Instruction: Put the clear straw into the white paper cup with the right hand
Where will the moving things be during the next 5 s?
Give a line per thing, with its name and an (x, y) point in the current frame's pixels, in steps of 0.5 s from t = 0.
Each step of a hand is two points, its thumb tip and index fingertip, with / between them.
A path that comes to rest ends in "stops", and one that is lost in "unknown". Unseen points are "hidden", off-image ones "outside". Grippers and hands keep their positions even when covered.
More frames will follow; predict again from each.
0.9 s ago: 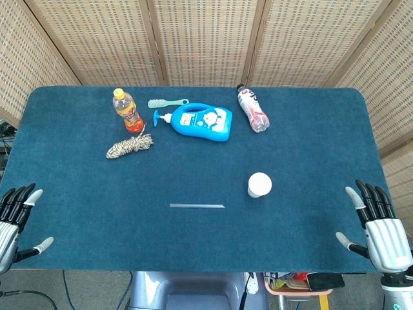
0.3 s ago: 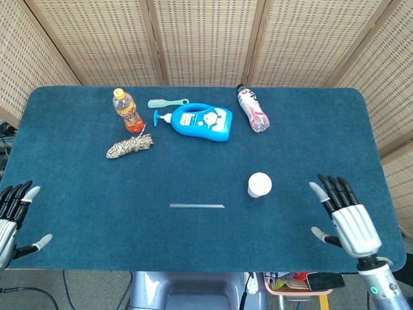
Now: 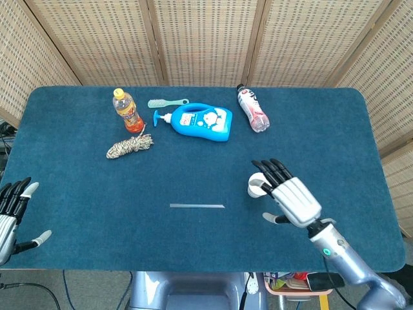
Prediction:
clear straw: (197, 206) (197, 206) (197, 206) (197, 206) (197, 206) (197, 209) (185, 207) (196, 184) (222, 173) (242, 173) (242, 172)
left robot hand: (50, 232)/(37, 183) (50, 228)/(36, 178) (50, 227)/(37, 178) (49, 224)/(35, 174) (47, 222)/(32, 172) (45, 221)/(29, 172) (46, 221)/(30, 172) (47, 223)/(32, 173) stops
right robot hand: (263, 214)/(250, 183) (226, 209)/(217, 188) (205, 219)/(197, 203) (200, 213)/(195, 200) (196, 211)/(192, 200) (195, 212)/(194, 207) (184, 209)/(183, 205) (193, 186)/(194, 181) (218, 175)/(220, 170) (238, 174)/(239, 170) (238, 173)/(240, 168)

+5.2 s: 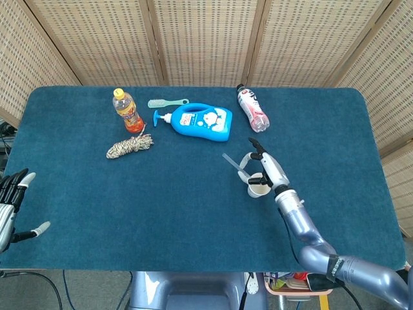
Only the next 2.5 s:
right robot hand: (239, 172)/(241, 168) (242, 174)/(243, 170) (243, 176)/(244, 172) (243, 178)/(242, 168) (247, 187)/(246, 158) (254, 197)/(255, 151)

